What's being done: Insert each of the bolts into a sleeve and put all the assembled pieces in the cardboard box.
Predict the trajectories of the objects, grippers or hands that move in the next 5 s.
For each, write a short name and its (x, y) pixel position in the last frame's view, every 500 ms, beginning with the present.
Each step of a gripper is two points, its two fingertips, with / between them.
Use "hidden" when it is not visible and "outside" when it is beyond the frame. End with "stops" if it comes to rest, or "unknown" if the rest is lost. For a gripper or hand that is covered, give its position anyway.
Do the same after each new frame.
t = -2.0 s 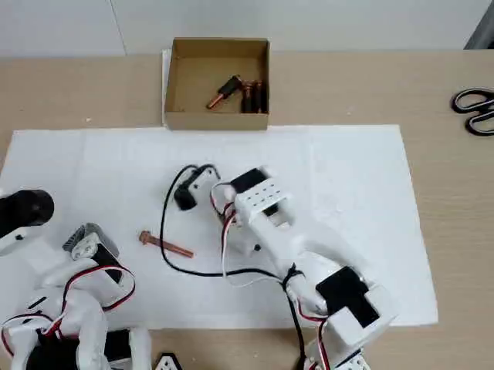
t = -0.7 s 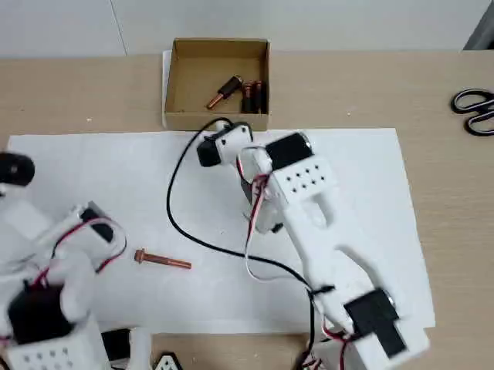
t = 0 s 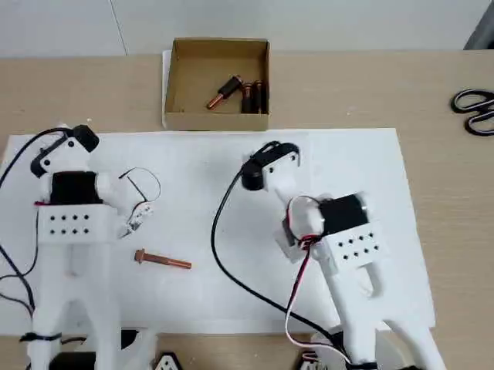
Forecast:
copper bolt: (163, 260) (163, 260) (163, 260) (163, 260) (163, 260) (151, 257) (147, 257) (147, 257) (147, 257) (147, 257) (139, 262)
large white paper sheet: (202, 230) (202, 230) (202, 230) (202, 230) (202, 230) (191, 229) stops
thin white paper sheet: (191, 231) (191, 231) (191, 231) (191, 231) (191, 231) (178, 229) (175, 229) stops
left gripper: (113, 240)/(120, 237) (129, 247)/(140, 245) (140, 252)/(149, 250) (145, 263)/(169, 255) (148, 276)/(174, 266) (148, 270)/(158, 266) (147, 263)/(164, 256) (143, 260)/(165, 251) (138, 260)/(159, 251) (136, 263)/(156, 254) (128, 265)/(141, 258)
right gripper: (290, 226)/(301, 220) (304, 224)/(315, 220) stops

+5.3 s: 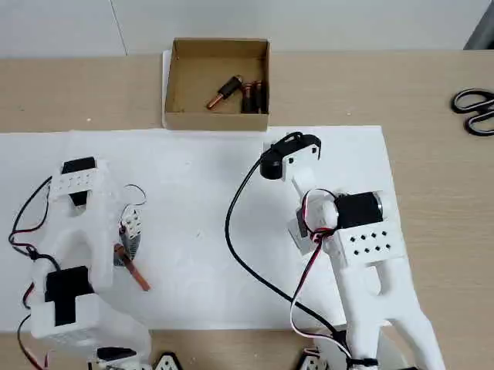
copper bolt: (132, 267) (140, 275) (161, 237) (157, 219) (142, 166) (117, 161) (121, 203) (145, 213) (174, 215) (176, 217) (181, 220)
black sleeve: hidden hidden hidden hidden hidden hidden (231, 222) (221, 227) (208, 234) stops
thin white paper sheet: (171, 229) (183, 235) stops
left gripper: (121, 265)/(130, 260) (130, 272)/(140, 267) (148, 232)/(160, 229) (142, 215)/(153, 211) (131, 166)/(140, 160) (108, 160)/(118, 154) (112, 205)/(123, 197) (134, 214)/(145, 207) (161, 214)/(173, 207) (164, 215)/(176, 209) (169, 220)/(181, 214)
right gripper: (304, 224)/(315, 220) (304, 224)/(315, 220) (304, 224)/(315, 220) (296, 223)/(306, 218) (269, 218)/(279, 210) (247, 218)/(259, 208) (224, 221)/(237, 208) (209, 228)/(221, 213) (195, 236)/(208, 220) stops

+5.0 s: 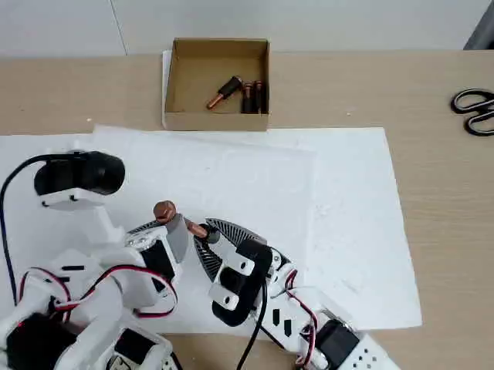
copper bolt: (181, 220) (194, 227) (205, 232) (210, 235) (216, 237) (220, 234) (261, 222) (297, 210) (302, 202) (291, 139) (265, 87)
black sleeve: (208, 234) (209, 234) (212, 234) (216, 236) (220, 237) (222, 234) (262, 224) (297, 212) (302, 205) (292, 143) (268, 92)
left gripper: (169, 220)/(181, 214) (182, 228)/(193, 224) (195, 234)/(207, 233) (201, 237)/(218, 239) (208, 239)/(229, 244) (141, 196)/(191, 192) (139, 207)/(147, 204) (141, 217)/(149, 215) (144, 217)/(152, 216) stops
right gripper: (194, 236)/(207, 219) (197, 236)/(207, 218) (200, 236)/(208, 218) (202, 235)/(210, 217) (203, 235)/(211, 217) (201, 233)/(215, 214) (247, 224)/(263, 212) (282, 208)/(302, 202) (286, 198)/(309, 194) (275, 139)/(297, 133) (254, 89)/(272, 83)

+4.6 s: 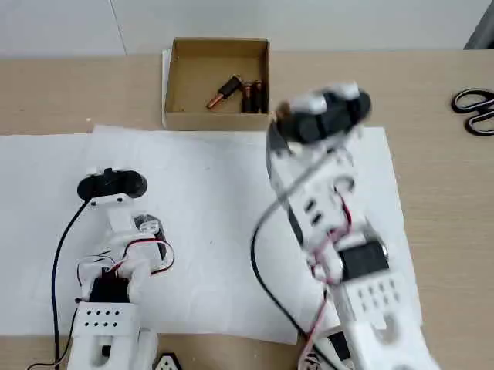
copper bolt: (288, 123) (264, 84) (255, 78) (242, 84) (237, 87) (233, 90) stops
black sleeve: (289, 128) (268, 92) hidden hidden hidden hidden hidden hidden (232, 101) stops
right gripper: (272, 125)/(294, 118) (254, 87)/(271, 82) (246, 84)/(262, 80) (235, 88)/(251, 84) (231, 86)/(249, 81) (228, 84)/(247, 79) (246, 76)/(264, 71) (279, 65)/(294, 61) (311, 53)/(324, 50) (325, 117)/(337, 115) (333, 200)/(344, 199)

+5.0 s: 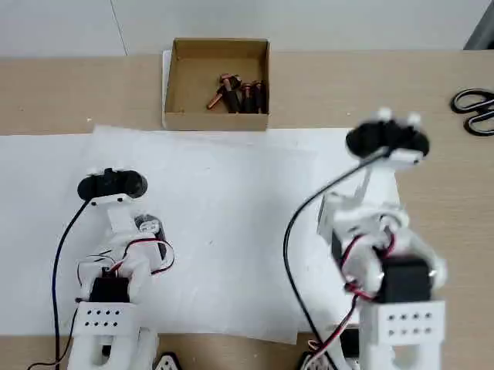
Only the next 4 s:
right gripper: (333, 200)/(344, 199) (323, 220)/(332, 220) (318, 232)/(326, 232) (316, 239)/(323, 238) stops

